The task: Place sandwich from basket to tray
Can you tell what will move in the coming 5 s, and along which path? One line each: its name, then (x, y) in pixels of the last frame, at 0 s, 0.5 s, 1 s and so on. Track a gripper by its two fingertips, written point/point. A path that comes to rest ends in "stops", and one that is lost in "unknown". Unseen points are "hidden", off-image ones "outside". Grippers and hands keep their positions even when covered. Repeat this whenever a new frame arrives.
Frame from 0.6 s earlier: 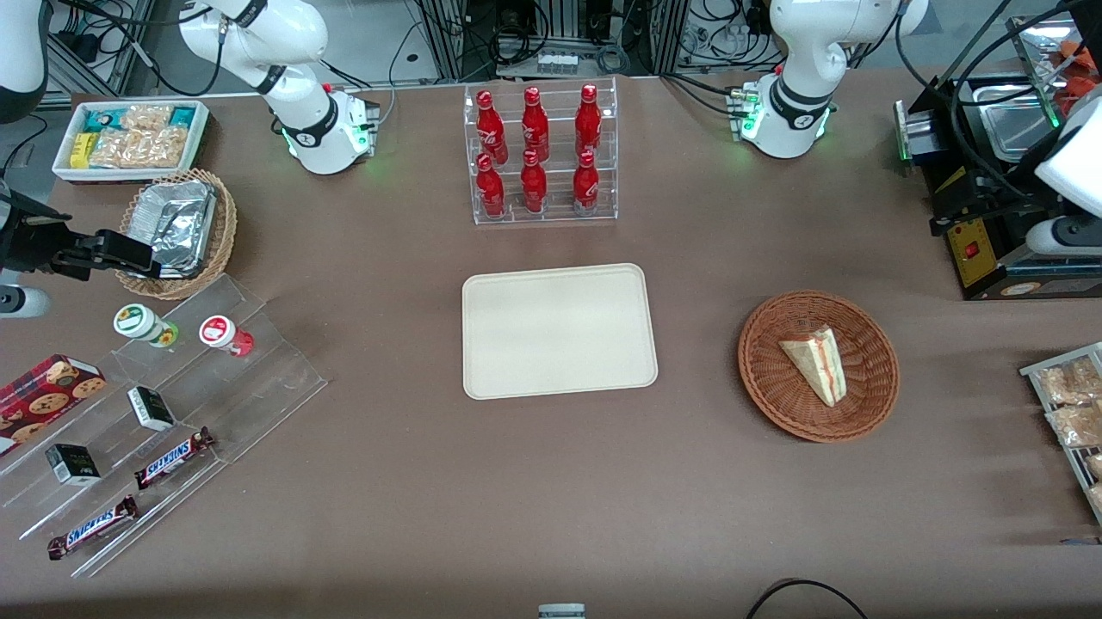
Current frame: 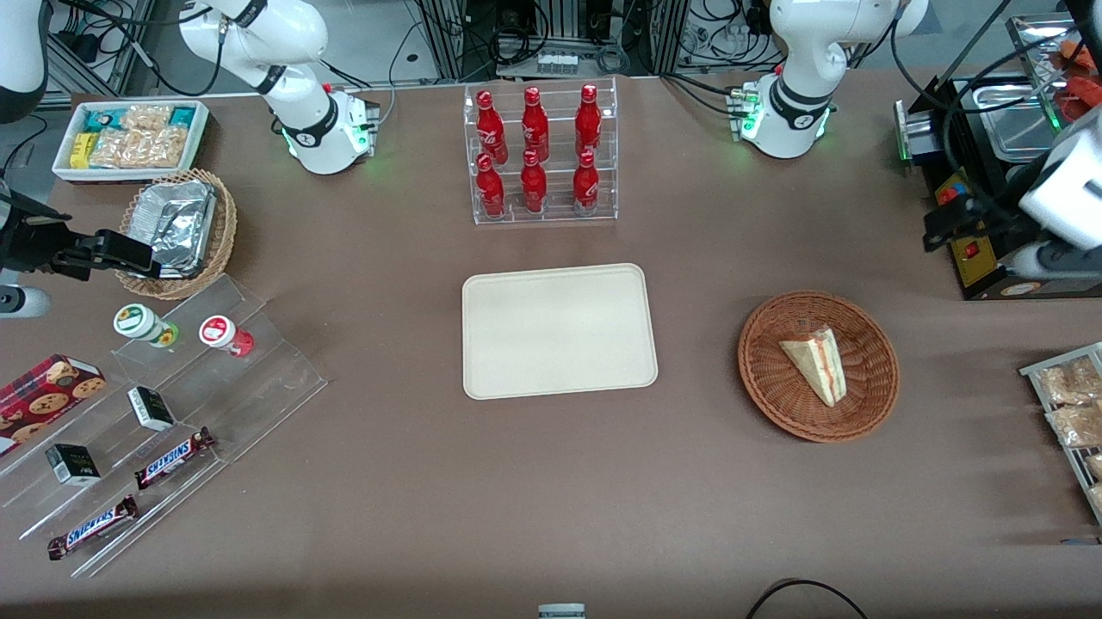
triangular sandwich: (818, 363) (818, 363) (818, 363) (818, 363) (818, 363) (818, 363) (819, 364) (812, 362) (783, 351) (695, 338) (602, 333)
gripper: (928, 246)/(1003, 245) (870, 317)/(928, 307) (830, 345)/(873, 321) (812, 346)/(852, 322) (804, 354)/(843, 330) (800, 357)/(838, 334) (804, 352)/(825, 340) (826, 343)/(836, 338) (800, 318)/(809, 316) (691, 301)/(701, 300) (596, 301)/(605, 301)

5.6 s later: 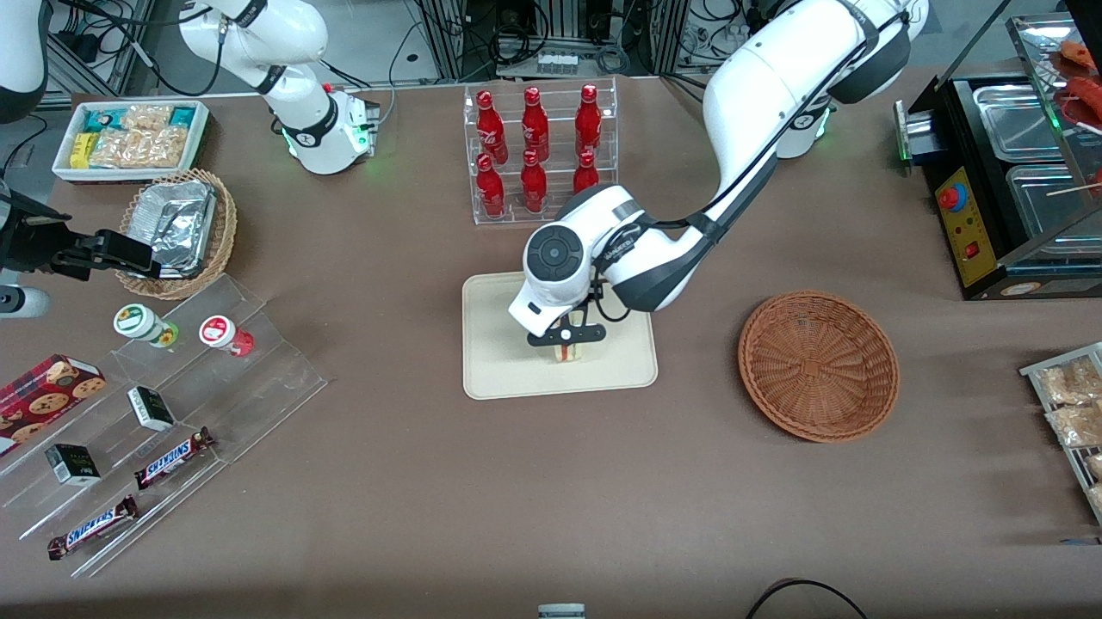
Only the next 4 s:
gripper: (563, 304)/(571, 303) (561, 309)/(569, 309) (547, 308)/(576, 306) (547, 314)/(597, 307) (632, 300)/(690, 285) (727, 266)/(795, 252) (807, 244)/(881, 236) (888, 227)/(965, 225) (947, 221)/(1025, 219)

